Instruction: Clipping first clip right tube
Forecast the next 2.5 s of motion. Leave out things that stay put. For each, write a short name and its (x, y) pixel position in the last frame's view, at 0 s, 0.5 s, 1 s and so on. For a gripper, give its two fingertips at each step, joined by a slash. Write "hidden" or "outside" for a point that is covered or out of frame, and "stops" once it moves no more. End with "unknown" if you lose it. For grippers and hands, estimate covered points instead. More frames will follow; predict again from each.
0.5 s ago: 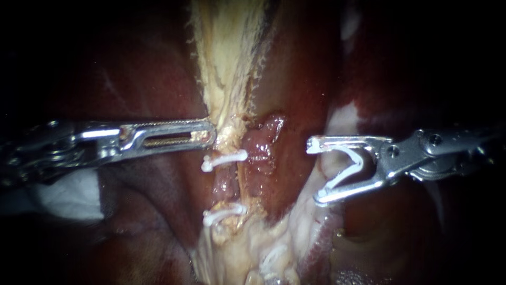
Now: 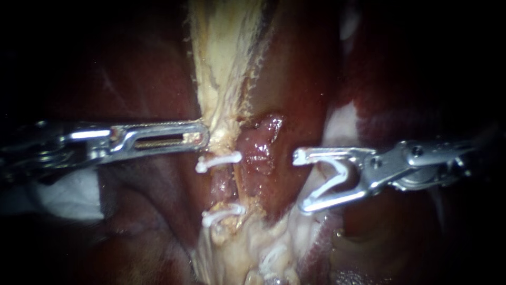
white surgical clip: (326, 177) (278, 190) (240, 190) (229, 198) (225, 210) (221, 221)
yellowish gallbladder tissue: (227, 69) (214, 72) stops
white locking clip: (218, 162) (190, 166) (184, 169) stops
white locking clip: (223, 214) (211, 220) (209, 224) stops
left gripper: (209, 137)/(206, 131) (180, 136)/(177, 130) stops
right gripper: (294, 156)/(301, 208) (251, 172)/(258, 218) (215, 174)/(220, 219) (204, 186)/(210, 226) (199, 203)/(207, 235) (194, 219)/(203, 244)

